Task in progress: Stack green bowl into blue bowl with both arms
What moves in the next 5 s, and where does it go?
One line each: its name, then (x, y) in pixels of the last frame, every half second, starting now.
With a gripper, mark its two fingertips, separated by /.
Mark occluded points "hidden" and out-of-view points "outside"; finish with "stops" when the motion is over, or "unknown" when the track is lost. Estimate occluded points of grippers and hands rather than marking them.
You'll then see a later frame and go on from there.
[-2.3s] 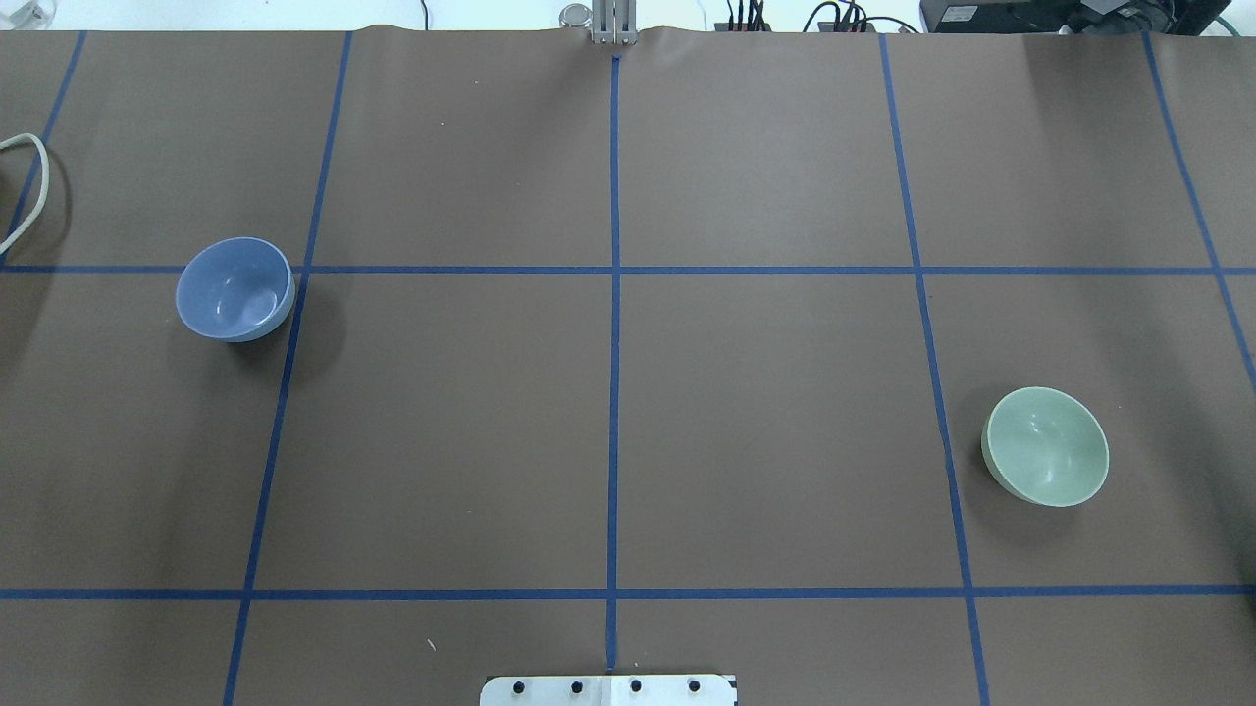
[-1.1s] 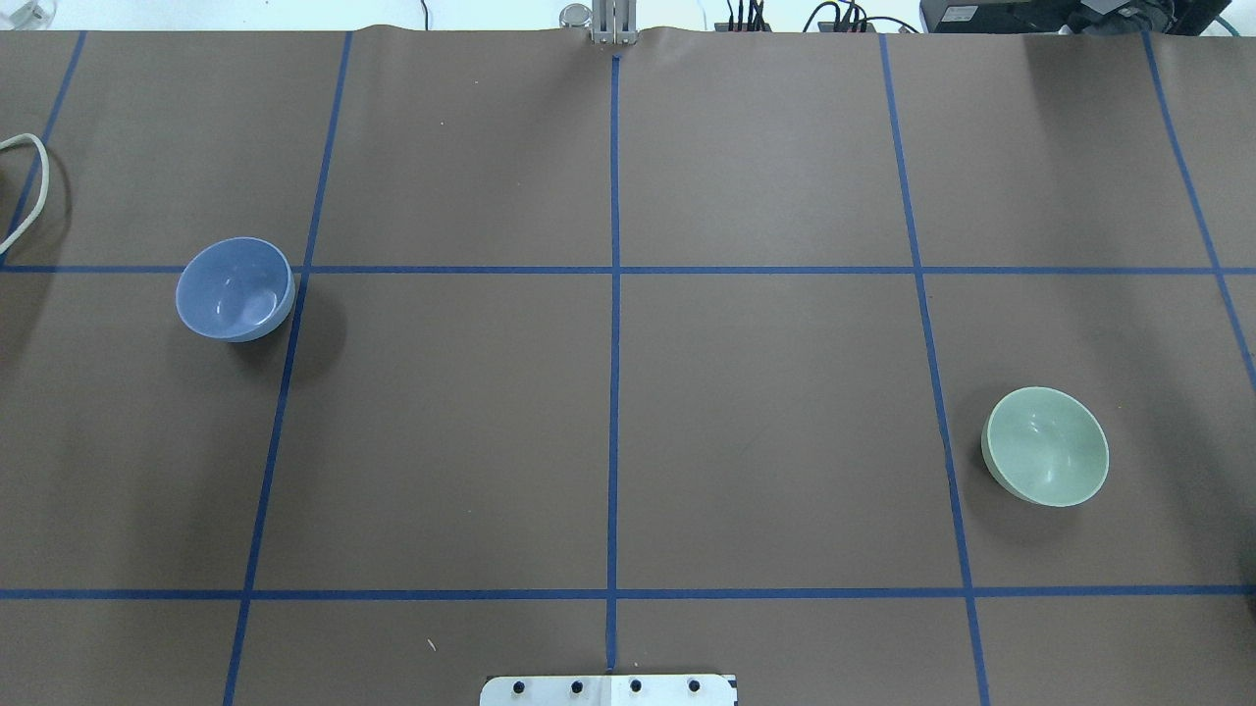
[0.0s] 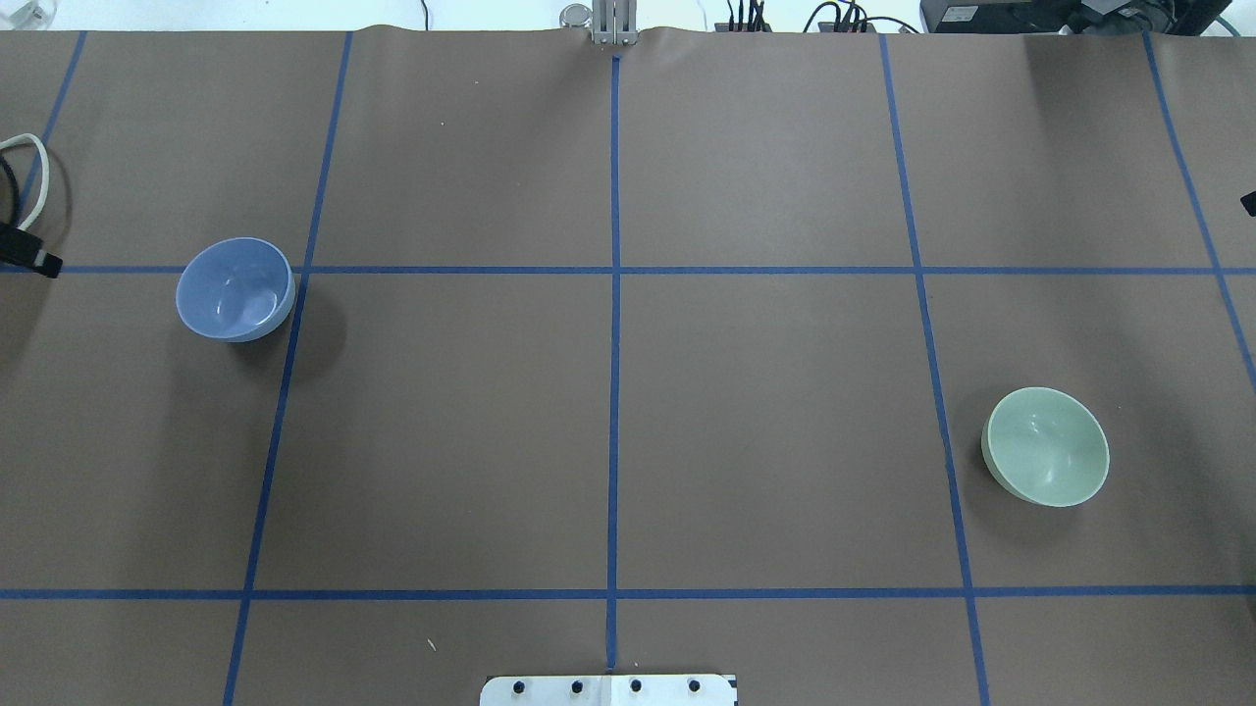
blue bowl: (235, 290) (235, 290) (235, 290) (247, 286) (327, 263) (489, 274) (591, 324) (613, 348) (618, 354) stops
robot's left gripper: outside/(62, 296) (129, 307)/(191, 314) (168, 300)/(213, 304) (198, 307)/(206, 308) (251, 277)/(254, 277) (451, 298)/(454, 298) (558, 356)/(560, 355) (560, 372)/(563, 372) (566, 378)/(569, 377) (559, 373)/(584, 372) (441, 319)/(514, 312)

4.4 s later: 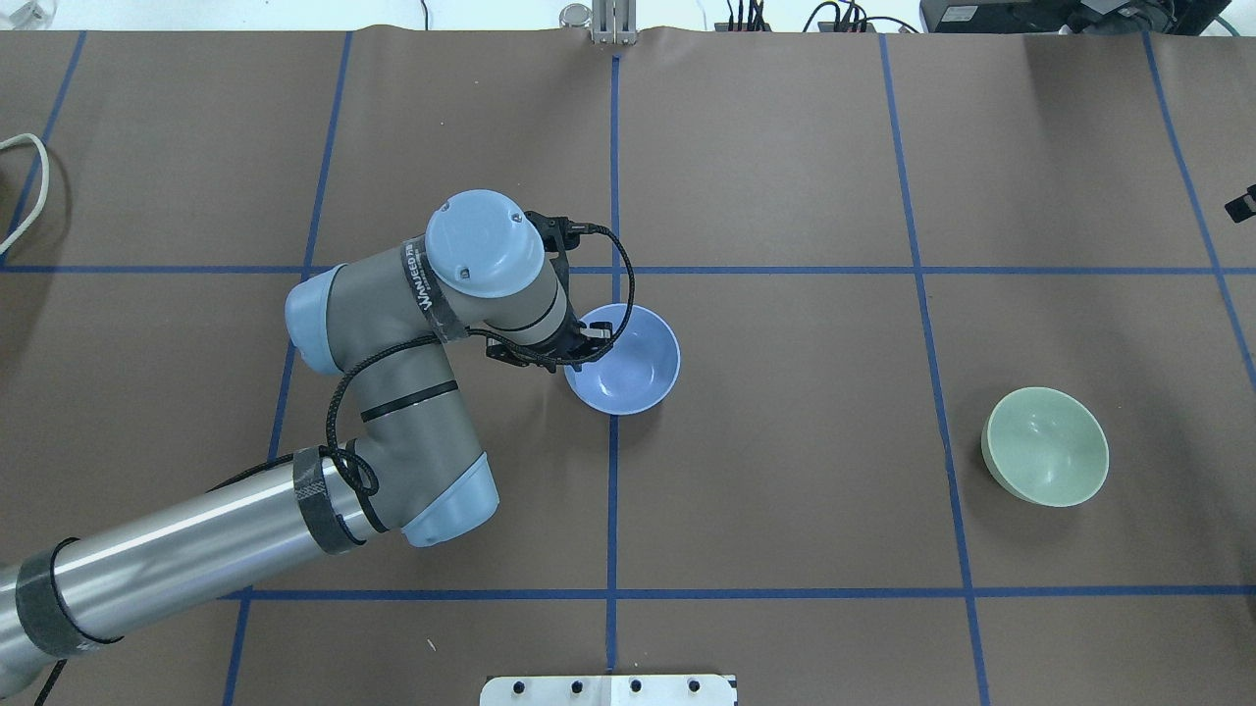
green bowl: (1044, 447) (1044, 447) (1044, 447) (1044, 447) (1044, 447) (1044, 447) (1044, 448) (999, 400) (906, 296) (758, 290) (628, 323)
robot's left gripper: (566, 377)/(578, 376) (480, 332)/(552, 325) (251, 264)/(323, 268) outside outside outside outside outside outside outside outside
robot's right gripper: (1235, 212)/outside (1234, 211)/outside (1204, 247)/outside (1142, 342)/(1204, 316) (1089, 416)/(1154, 390) (1079, 442)/(1122, 423) (1079, 439)/(1092, 433) (1072, 397)/(1075, 396) (962, 297)/(966, 297) (796, 274)/(800, 275) (680, 340)/(684, 341)

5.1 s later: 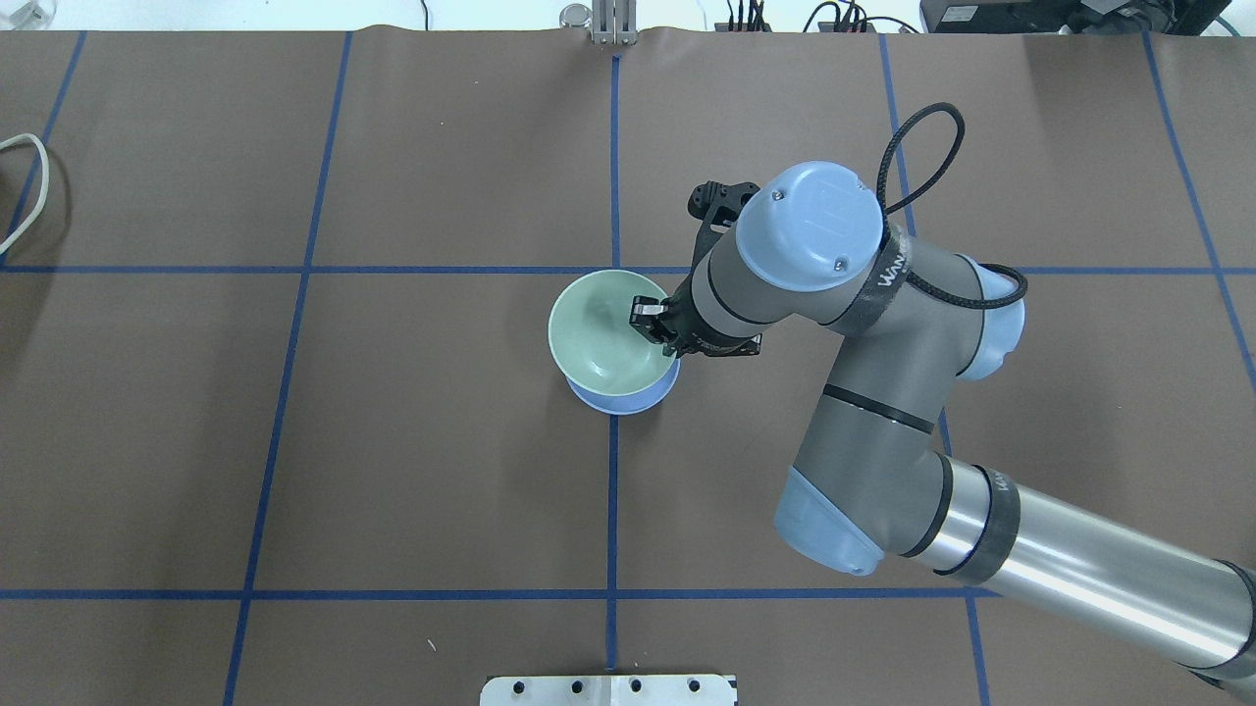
robot's right gripper: (671, 347)/(675, 348) (665, 353)/(669, 354) (669, 365)/(673, 366) (673, 367)/(677, 367) (670, 365)/(673, 365) (668, 359)/(672, 359) (669, 359)/(673, 359) (664, 357)/(668, 358) (658, 359)/(681, 362) (638, 331)/(711, 343) (752, 246)/(825, 253)

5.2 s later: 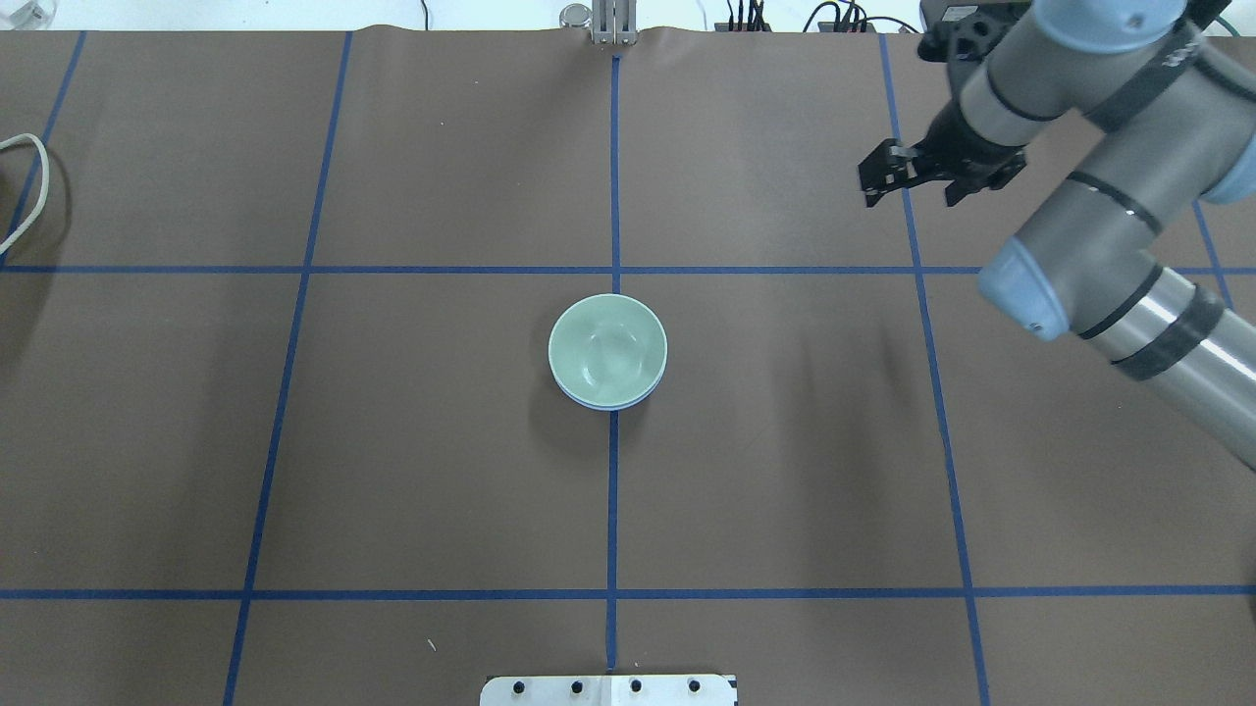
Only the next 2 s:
robot's right gripper: (870, 201)/(944, 200) (1120, 195)/(1197, 181) outside outside outside

